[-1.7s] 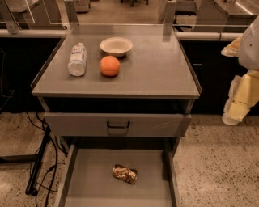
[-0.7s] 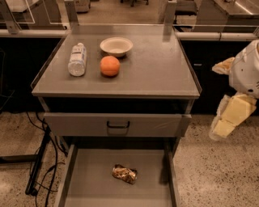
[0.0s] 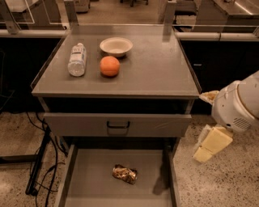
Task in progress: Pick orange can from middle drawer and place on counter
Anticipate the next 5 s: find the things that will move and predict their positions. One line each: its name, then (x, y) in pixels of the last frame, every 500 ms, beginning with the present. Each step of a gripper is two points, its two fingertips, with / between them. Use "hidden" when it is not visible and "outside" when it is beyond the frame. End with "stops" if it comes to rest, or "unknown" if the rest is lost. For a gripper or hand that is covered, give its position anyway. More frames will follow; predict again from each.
robot gripper: (196, 161)/(200, 97) (187, 171)/(192, 109) (178, 182)/(185, 121) (169, 192)/(178, 133) (161, 198)/(172, 141) (152, 200)/(164, 147) (142, 198)/(155, 150) (141, 197)/(154, 151) (137, 196)/(151, 151) (138, 194)/(151, 151) (139, 193)/(152, 152)

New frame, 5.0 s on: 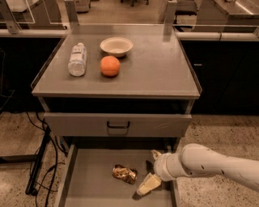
robot gripper: (139, 193)/(152, 152) (133, 195)/(147, 155) (128, 198)/(143, 159) (123, 199)/(138, 161) (119, 197)/(135, 161) (119, 189)/(130, 167) (121, 182)/(127, 171) (121, 182)/(127, 171) (122, 182)/(127, 171) (124, 181)/(129, 170) (130, 178)/(134, 166)

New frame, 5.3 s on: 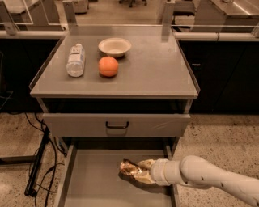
crushed orange can: (132, 170) (140, 163) (146, 149) (146, 148) (148, 137) (152, 121) (158, 105) (157, 101) (157, 89) (156, 71) (155, 63)
robot gripper: (134, 176)/(138, 164) (143, 170)/(146, 156) (149, 156)/(153, 142) (150, 155)/(153, 141) (152, 145)/(155, 130) (156, 128)/(159, 113) (161, 110)/(164, 95) (159, 106)/(162, 92) (159, 94)/(162, 79) (158, 76)/(161, 60) (156, 69)/(160, 53)

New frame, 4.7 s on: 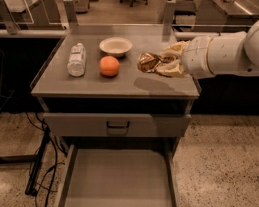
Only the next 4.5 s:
crushed orange can: (155, 64) (154, 63) (154, 63) (155, 63) (153, 62) (151, 63) (151, 68) stops
robot gripper: (157, 70)/(161, 53) (155, 68)/(159, 52) (155, 67)/(159, 53) (155, 67)/(159, 53) (152, 66)/(156, 53) (150, 67)/(154, 54) (150, 71)/(154, 59) (149, 73)/(155, 59) (149, 77)/(158, 55) (148, 80)/(159, 52)

